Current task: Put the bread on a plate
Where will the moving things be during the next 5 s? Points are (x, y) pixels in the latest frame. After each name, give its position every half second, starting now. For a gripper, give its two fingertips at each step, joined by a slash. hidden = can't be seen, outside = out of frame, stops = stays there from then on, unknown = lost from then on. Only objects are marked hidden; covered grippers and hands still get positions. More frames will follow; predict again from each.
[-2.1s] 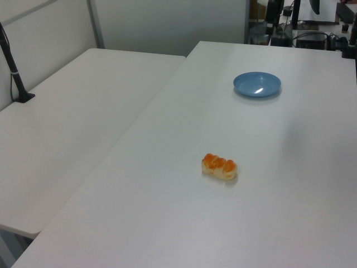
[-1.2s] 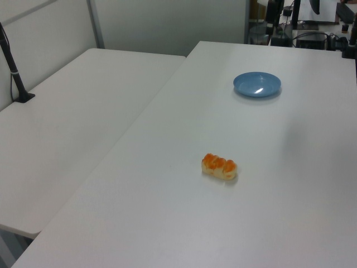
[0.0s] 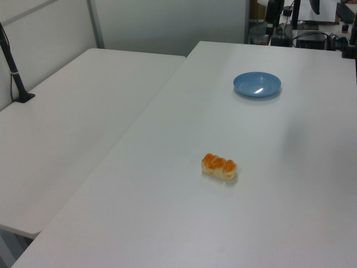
orange-topped bread roll: (219, 166) (219, 166) (219, 166) (219, 166) (219, 166) (219, 166) (219, 166) (220, 166) (220, 165) (216, 155) (218, 107)
gripper: (274, 27)/(269, 35) (273, 31)/(268, 40) (271, 49)/(269, 58) (255, 75)/(250, 86) (241, 105)/(231, 118) (237, 135)/(224, 150) (232, 147)/(219, 164) (230, 153)/(218, 171) (227, 161)/(221, 171) (221, 155)/(218, 159) (221, 105)/(218, 108)

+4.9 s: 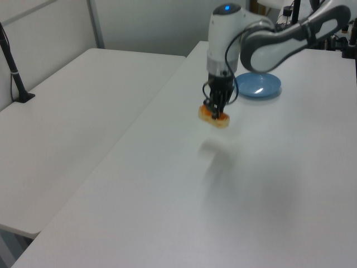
orange-topped bread roll: (214, 116) (239, 62) (256, 41) (253, 55) (254, 73) (256, 82) (258, 84) stops
gripper: (219, 117)/(215, 120) (244, 61)/(241, 64) (261, 40)/(258, 43) (257, 56)/(254, 58) (257, 76)/(255, 78) (260, 79)/(256, 82) (265, 73)/(253, 83) (278, 46)/(264, 56) (289, 10)/(274, 18) (282, 13)/(266, 21) (275, 17)/(264, 24)

